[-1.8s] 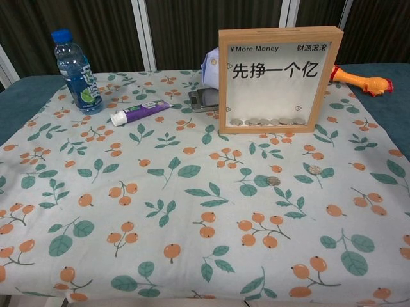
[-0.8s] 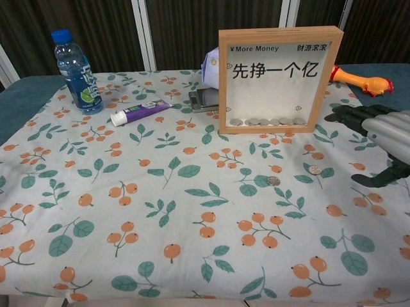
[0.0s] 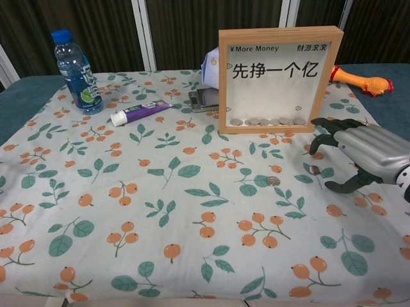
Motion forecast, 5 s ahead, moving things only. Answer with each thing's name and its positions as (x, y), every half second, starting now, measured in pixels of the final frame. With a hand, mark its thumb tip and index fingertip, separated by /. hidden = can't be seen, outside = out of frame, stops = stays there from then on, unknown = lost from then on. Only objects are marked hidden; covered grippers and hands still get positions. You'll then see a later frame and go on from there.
silver coin: (315, 170) (315, 170) (315, 170) (317, 171) (320, 176) (318, 171) (317, 165) (318, 131) (316, 86) hidden hidden
right robot hand: (325, 184)/(312, 153) (322, 182)/(313, 160) (321, 179)/(313, 165) (321, 179)/(314, 169) (321, 178)/(318, 173) (320, 173)/(318, 168) (320, 166)/(317, 163) (321, 130)/(317, 129) (319, 83)/(315, 85) outside (294, 2)/(292, 1)

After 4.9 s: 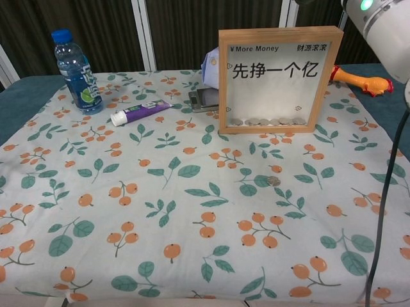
silver coin: hidden (287, 11) (284, 25) (252, 122) stops
right robot hand: (295, 0)/(293, 0) (290, 10)/(287, 6) (286, 26)/(284, 19) (291, 10)/(284, 10) (342, 61)/(343, 18) (376, 179)/(339, 98) (301, 189)/(271, 125) (276, 190)/(255, 149) (275, 189)/(264, 167) (277, 188)/(270, 175) (278, 186)/(271, 180)

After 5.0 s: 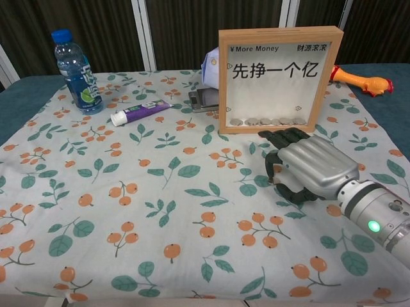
silver coin: (274, 181) (274, 180) (277, 182) (274, 180) (272, 179) (270, 175) (268, 138) hidden (288, 1) (286, 18) (277, 45)
right robot hand: (278, 186)/(271, 180) (277, 184)/(272, 179) (277, 185)/(273, 178) (274, 185)/(268, 173) (272, 183)/(269, 175) (270, 177)/(269, 172) (268, 140)/(266, 134) outside (289, 2)/(288, 0) (285, 20)/(285, 11) (286, 25)/(283, 14)

